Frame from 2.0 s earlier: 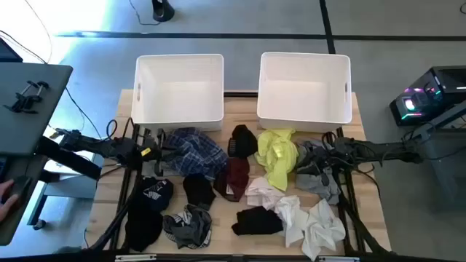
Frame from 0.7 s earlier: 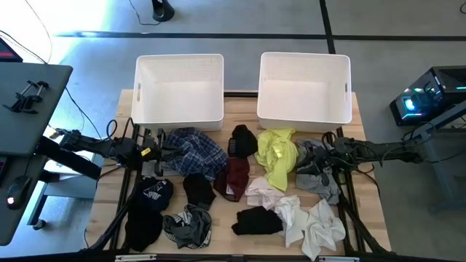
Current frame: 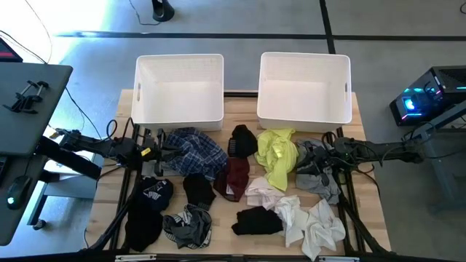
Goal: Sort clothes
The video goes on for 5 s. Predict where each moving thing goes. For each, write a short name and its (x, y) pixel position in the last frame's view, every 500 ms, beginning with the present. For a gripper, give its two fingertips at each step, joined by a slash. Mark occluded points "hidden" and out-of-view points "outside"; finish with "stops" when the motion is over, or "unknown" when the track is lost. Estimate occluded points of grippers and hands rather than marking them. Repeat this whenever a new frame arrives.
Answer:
gray garment: (317, 170) (317, 170) (317, 170) (317, 170) (317, 170) (317, 170) (317, 170) (317, 170) (313, 169) (306, 168) (299, 166)
robot's right gripper: (296, 172)/(294, 168) (295, 172)/(294, 168) (295, 165)/(293, 162) (320, 184)/(316, 181) (299, 173)/(297, 168) (293, 172)/(293, 162) (310, 177)/(315, 165) (308, 179)/(312, 169) (309, 177)/(309, 175) (303, 166)/(303, 165) (303, 156)/(303, 155)

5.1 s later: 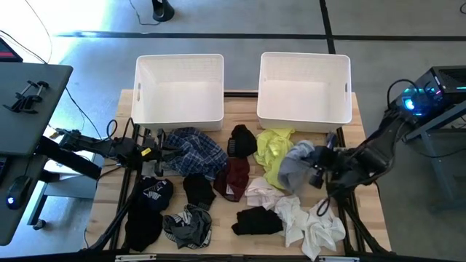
gray garment: (298, 166) (304, 117) (328, 78) (322, 79) (293, 95) (295, 103) stops
robot's right gripper: (303, 153)/(303, 152) (320, 109)/(320, 109) (358, 56)/(359, 55) (339, 60)/(340, 59) (307, 85)/(308, 84) (304, 104)/(307, 101) (306, 92)/(314, 83) (309, 93)/(318, 83) (304, 100)/(312, 89) (286, 94)/(294, 85) (281, 117)/(289, 107)

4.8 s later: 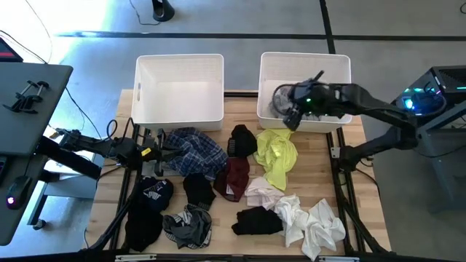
blue plaid garment: (194, 153) (194, 153) (194, 153) (194, 153) (194, 153) (195, 153) (196, 153) (197, 154) (199, 152) (198, 142) (185, 97)
robot's left gripper: (183, 151)/(183, 151) (183, 151)/(183, 151) (183, 151)/(183, 151) (167, 153)/(167, 153) (192, 161)/(192, 161) (195, 155)/(196, 160) (192, 149)/(194, 162) (195, 154)/(198, 164) (198, 160)/(198, 160) (204, 130)/(204, 130) (181, 69)/(181, 69)
robot's right gripper: (283, 111)/(291, 101) (282, 130)/(289, 119) (271, 166)/(276, 154) (259, 169)/(264, 157) (259, 173)/(263, 160) (257, 176)/(260, 164) (253, 174)/(257, 162) stops

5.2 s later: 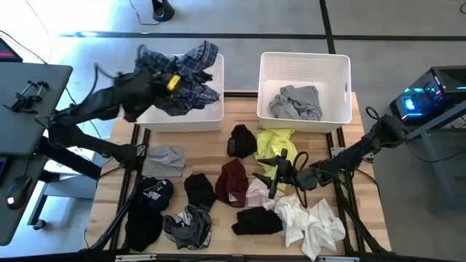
blue plaid garment: (181, 79) (181, 94) (186, 101) stops
yellow garment: (277, 156) (277, 156) (277, 156) (277, 156) (277, 156) (275, 156) (272, 157) (276, 143) (288, 109) (300, 74) (300, 97)
robot's left gripper: (179, 66)/(179, 66) (181, 83)/(182, 84) (176, 84)/(182, 91) (196, 112)/(198, 119) (209, 143)/(209, 150) (209, 145)/(210, 151) (209, 145)/(210, 152) (208, 150)/(209, 157) (207, 157)/(207, 164) stops
robot's right gripper: (252, 173)/(257, 161) (252, 173)/(257, 161) (252, 170)/(256, 159) (256, 180)/(258, 166) (272, 185)/(274, 172) (274, 164)/(279, 154) (275, 164)/(276, 163) (265, 146)/(266, 145) (283, 87)/(283, 87) (309, 28)/(310, 28) (294, 86)/(295, 85)

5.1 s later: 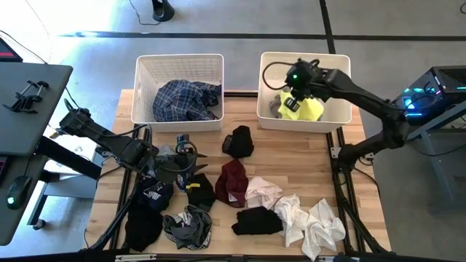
yellow garment: (300, 104) (289, 103) stops
black garment with striped band: (238, 143) (238, 143) (238, 143) (238, 143) (238, 143) (238, 143) (239, 143) (237, 148) (221, 134) (198, 106) (187, 90)
robot's left gripper: (207, 157)/(208, 164) (207, 159)/(207, 166) (206, 164)/(207, 170) (217, 170)/(218, 177) (237, 165)/(239, 171) (246, 142)/(251, 153) (245, 148)/(247, 157) (244, 156)/(244, 157) (239, 157)/(239, 158) (204, 107)/(205, 109) (195, 85)/(195, 86)
robot's right gripper: (295, 91)/(298, 88) (294, 95)/(304, 86) (278, 144)/(286, 132) (262, 187)/(266, 176) (254, 180)/(259, 170) (252, 180)/(258, 170) (252, 181)/(257, 171) (251, 185)/(256, 175) stops

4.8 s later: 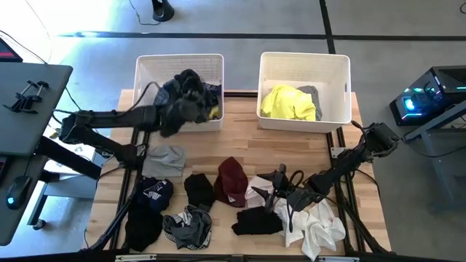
black garment with striped band: (188, 85) (185, 98) stops
pale pink garment: (264, 193) (264, 193) (264, 193) (264, 193) (264, 193) (261, 189) (261, 189) (266, 174) (274, 124) (285, 100) (292, 90)
robot's left gripper: (196, 86)/(197, 87) (193, 93)/(194, 94) (193, 86)/(198, 92) (208, 102)/(212, 110) (223, 151)/(223, 160) (229, 166)/(230, 174) (228, 168)/(228, 177) (223, 167)/(224, 175) stops
robot's right gripper: (251, 186)/(256, 176) (251, 186)/(256, 176) (251, 186)/(256, 176) (253, 193)/(256, 182) (260, 203)/(263, 191) (257, 194)/(259, 185) (259, 187)/(259, 186) (264, 171)/(264, 171) (275, 116)/(276, 116) (288, 95)/(288, 95) (304, 89)/(304, 89)

